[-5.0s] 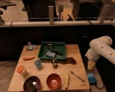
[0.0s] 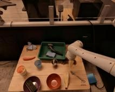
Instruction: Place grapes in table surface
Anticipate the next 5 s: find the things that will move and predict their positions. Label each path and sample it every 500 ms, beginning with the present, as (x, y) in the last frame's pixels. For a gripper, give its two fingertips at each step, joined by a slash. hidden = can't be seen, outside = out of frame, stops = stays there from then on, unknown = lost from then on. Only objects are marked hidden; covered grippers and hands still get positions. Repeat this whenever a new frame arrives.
bunch of dark red grapes: (68, 61) (69, 61) (69, 61) (70, 61) (70, 61) (71, 62) (71, 62) (72, 62) (72, 62) (73, 62) (73, 62)
robot's right gripper: (69, 65)/(65, 55) (69, 66)/(65, 56) (69, 66)/(66, 56) (69, 67)/(65, 57) (68, 68)/(65, 57) (68, 68)/(65, 58) (68, 68)/(66, 60) (68, 69)/(66, 61) (68, 65)/(68, 63) (69, 62)/(69, 61) (70, 60)/(70, 59)

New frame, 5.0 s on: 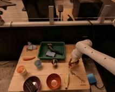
bunch of dark red grapes: (73, 62) (74, 63) (74, 63) (74, 64) (74, 64) (74, 65) (75, 66) (75, 66) (75, 67) (75, 67) (75, 68)
robot's right gripper: (70, 60)/(70, 59) (72, 59)/(71, 59) (73, 60)/(73, 59) (74, 61)/(74, 60) (75, 62)/(74, 61) (75, 63)/(75, 61) (75, 64)/(75, 62) (75, 64)/(75, 63) (75, 64)/(74, 63) (74, 65)/(74, 64) (74, 65)/(73, 64)

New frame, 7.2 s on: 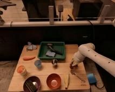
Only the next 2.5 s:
bunch of dark red grapes: (73, 66) (74, 65) (73, 65) (72, 65) stops
robot's right gripper: (72, 63)/(71, 62) (72, 63)/(71, 60) (73, 66)/(70, 57) (73, 67)/(70, 57) (73, 67)/(69, 57) (73, 67)/(69, 57)

